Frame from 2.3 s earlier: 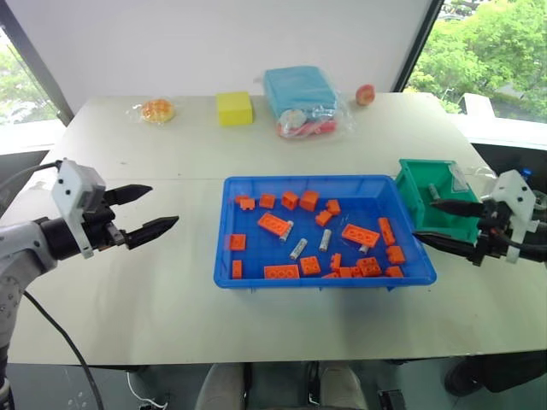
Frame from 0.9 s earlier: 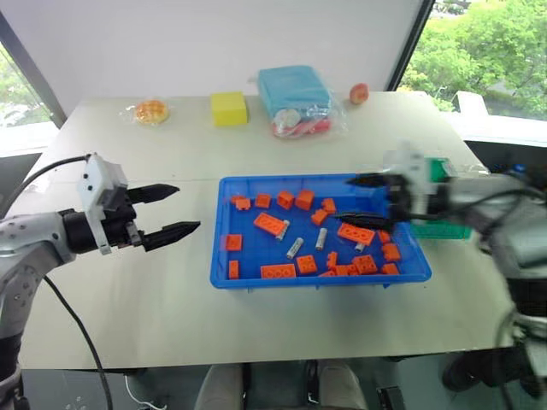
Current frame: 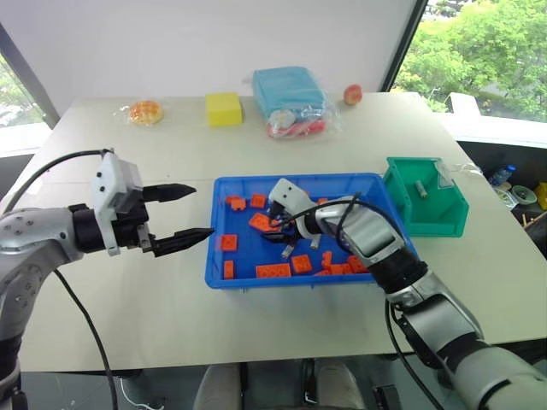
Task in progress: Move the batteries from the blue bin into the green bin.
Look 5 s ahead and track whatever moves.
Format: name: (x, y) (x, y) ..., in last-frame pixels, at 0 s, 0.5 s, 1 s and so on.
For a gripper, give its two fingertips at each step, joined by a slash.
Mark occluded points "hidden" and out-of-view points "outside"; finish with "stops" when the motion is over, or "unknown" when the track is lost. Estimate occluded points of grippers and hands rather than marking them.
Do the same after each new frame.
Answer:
grey battery: hidden hidden (277, 233) (274, 232) (271, 233) (267, 234) (334, 197) (412, 163) hidden hidden hidden
grey battery: (289, 249) (291, 248) (290, 248) (289, 249) (294, 252) (298, 253) (300, 251) (301, 251) (300, 251) stops
long orange brick: (264, 224) (253, 226) (242, 230) stops
left gripper: (197, 190)/(215, 230) (198, 188)/(216, 227) (199, 187)/(218, 225) (202, 185)/(220, 223) (205, 182)/(222, 221) (205, 181)/(223, 219) (216, 190)/(231, 230) (235, 198)/(247, 241) (241, 197)/(253, 240) stops
right gripper: (268, 211)/(261, 235) (268, 206)/(260, 226) (276, 203)/(264, 227) (285, 215)/(272, 240) (283, 220)/(270, 244) (278, 228)/(270, 242) (342, 196)/(334, 203) (400, 172)/(391, 182) (353, 190)/(344, 209) (306, 208)/(297, 235) (291, 221)/(299, 247)

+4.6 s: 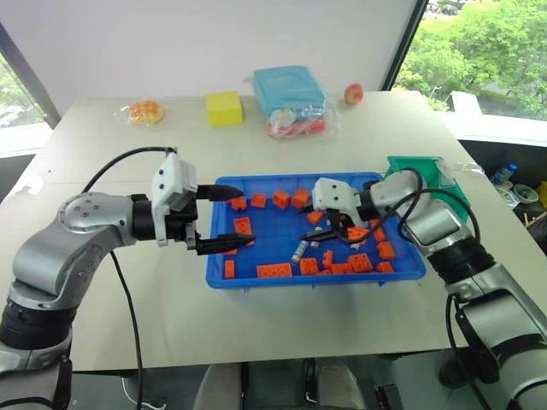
grey battery: (299, 251) (295, 250) (313, 243) (366, 228) (419, 213) hidden (433, 211) (434, 212) hidden hidden hidden
grey battery: (316, 238) hidden hidden hidden (315, 237) (317, 237) (313, 235) (300, 230) (295, 228) (293, 229) (296, 233)
right gripper: (297, 213)/(299, 238) (290, 224)/(299, 249) (306, 220)/(312, 242) (361, 199)/(351, 216) (416, 178)/(391, 190) (341, 198)/(323, 214) (322, 233)/(303, 247) (315, 226)/(297, 243) (284, 201)/(289, 235) (282, 208)/(299, 241) (290, 220)/(303, 244)

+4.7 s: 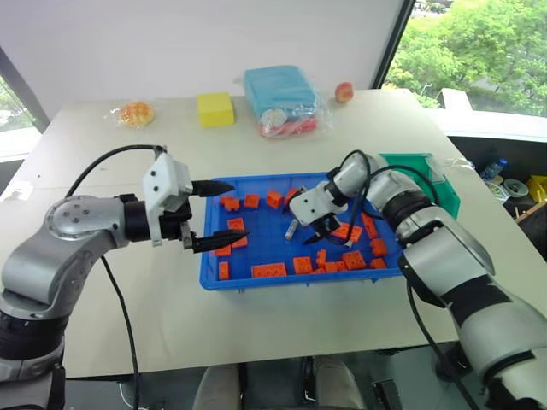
grey battery: (291, 229) (299, 236) (329, 223) (409, 183) (418, 205) stops
long orange brick: (345, 231) hidden hidden (349, 231) (349, 231) (348, 232) (344, 235) (345, 237) (342, 236) (332, 231) (305, 219)
left gripper: (235, 188)/(250, 231) (238, 191)/(251, 234) (244, 195)/(254, 238) (256, 199)/(264, 242) (259, 200)/(267, 243) (258, 202)/(266, 245) (255, 199)/(264, 244) (256, 197)/(264, 241) (256, 197)/(265, 241) (253, 196)/(263, 239) (253, 195)/(262, 237)
right gripper: (283, 211)/(303, 243) (295, 225)/(303, 245) (330, 219)/(326, 228) (409, 166)/(393, 174) (390, 185)/(368, 203) (346, 217)/(329, 240) (325, 217)/(313, 232) (316, 212)/(305, 228) (346, 224)/(333, 241) (341, 225)/(328, 239) (314, 214)/(302, 227)

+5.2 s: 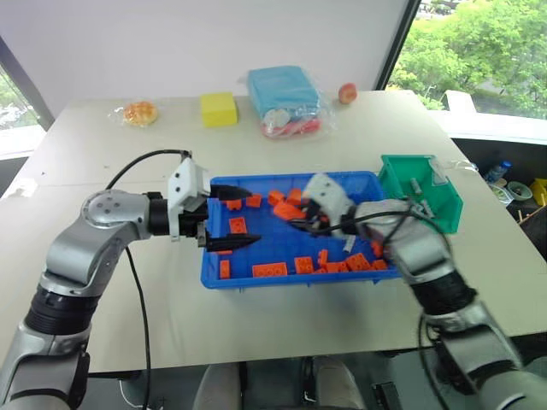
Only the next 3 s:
grey battery: (427, 208) hidden (437, 213) (438, 214) (438, 212) hidden (438, 211)
grey battery: (414, 204) hidden (424, 207) (425, 208) (425, 207) hidden (423, 205)
grey battery: (350, 243) (357, 244) (358, 245) (361, 245) (356, 231) (415, 219) (430, 216)
long orange brick: (291, 213) (268, 234) stops
left gripper: (253, 195)/(262, 237) (250, 202)/(259, 246) (256, 201)/(265, 245) (256, 201)/(265, 245) (255, 198)/(264, 243) (253, 199)/(261, 243) (235, 196)/(243, 238)
right gripper: (299, 208)/(287, 221) (339, 195)/(321, 219) (370, 194)/(345, 228) (371, 212)/(348, 249) (361, 201)/(351, 236) (418, 171)/(401, 204) (456, 179)/(431, 209)

